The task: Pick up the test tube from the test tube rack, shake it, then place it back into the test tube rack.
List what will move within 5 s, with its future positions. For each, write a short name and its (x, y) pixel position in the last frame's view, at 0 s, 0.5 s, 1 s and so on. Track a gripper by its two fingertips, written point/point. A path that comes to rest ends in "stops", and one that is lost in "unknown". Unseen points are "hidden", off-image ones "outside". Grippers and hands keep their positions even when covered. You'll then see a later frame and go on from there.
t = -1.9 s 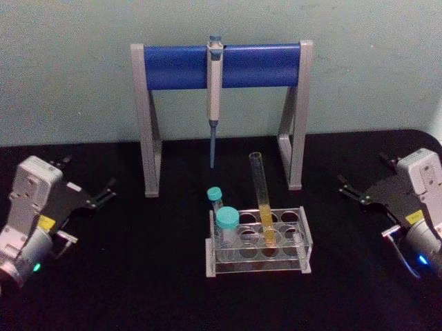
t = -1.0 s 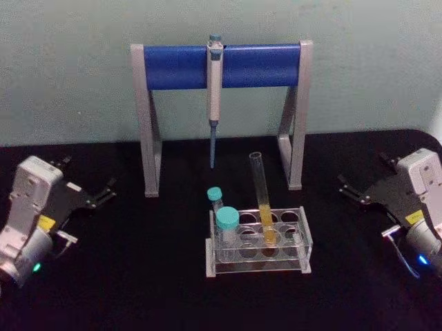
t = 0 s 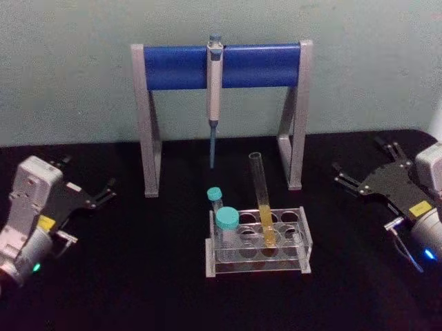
robot's right gripper: (337, 164)/(377, 139) (310, 161)/(348, 131) (275, 170)/(307, 138) (254, 183)/(281, 151) (246, 184)/(272, 155) (247, 183)/(273, 156) (248, 183)/(274, 156) (250, 180)/(271, 158) (257, 173)/(265, 164) stops

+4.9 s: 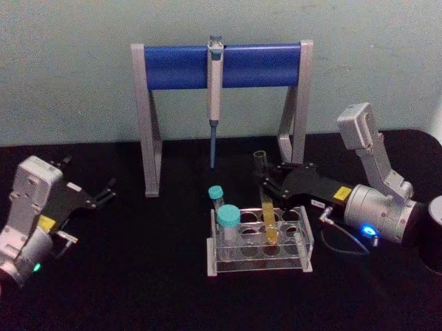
glass test tube with yellow liquid: (266, 197) (267, 188) (269, 174) (276, 159) (290, 140) (291, 130) (287, 135) (306, 141) (292, 135) (283, 149) (303, 151)
robot's right gripper: (258, 172)/(264, 166) (261, 162)/(267, 155) (266, 146)/(273, 139) (269, 136)/(276, 129) (293, 112)/(301, 105) (289, 103)/(298, 96) (282, 118)/(289, 110) (308, 122)/(315, 114) (295, 108)/(303, 100) (281, 121)/(287, 113) (304, 130)/(311, 122)

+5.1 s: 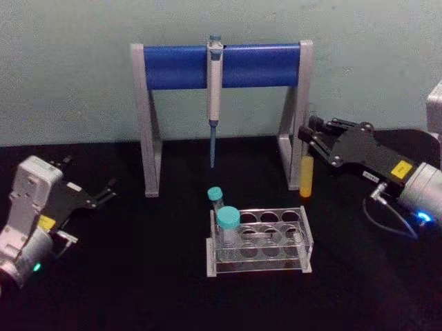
glass test tube with yellow liquid: (308, 150) (289, 141) (283, 137) (280, 134) (278, 132) (290, 148) (303, 138) (299, 143) (288, 157) (279, 169) (276, 174)
robot's right gripper: (304, 127)/(312, 119) (291, 111)/(298, 104) (294, 137)/(300, 129) (304, 111)/(312, 104) (282, 105)/(289, 98) (298, 121)/(304, 114) (307, 111)/(314, 103) (302, 114)/(309, 107) (286, 131)/(292, 124) (279, 144)/(286, 137) (276, 149)/(282, 142)

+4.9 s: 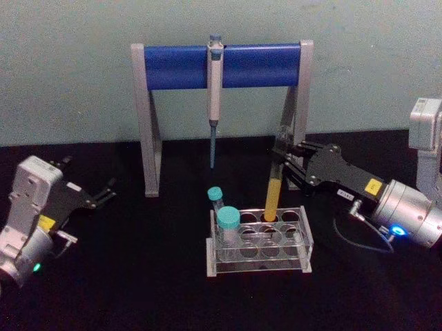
glass test tube with yellow liquid: (276, 174) (276, 177) (275, 183) (274, 189) (273, 194) (271, 198) (270, 200) (270, 201) (269, 202) (264, 199) (264, 199)
robot's right gripper: (276, 149)/(282, 142) (274, 153)/(280, 145) (272, 158)/(278, 151) (272, 165)/(278, 158) (271, 169)/(277, 162) (269, 175)/(274, 167) (267, 181)/(273, 173) (268, 181)/(273, 174) (267, 181)/(274, 172) (260, 188)/(278, 165) (258, 192)/(281, 162)

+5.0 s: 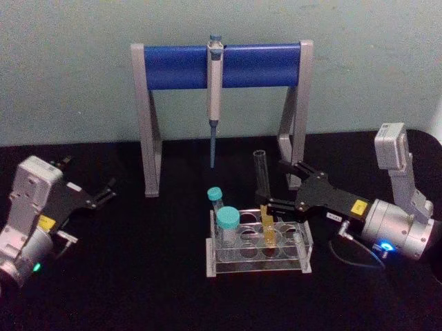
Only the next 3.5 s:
robot's right gripper: (258, 192)/(281, 162) (282, 158)/(314, 130) (317, 157)/(357, 137) (310, 180)/(348, 162) stops

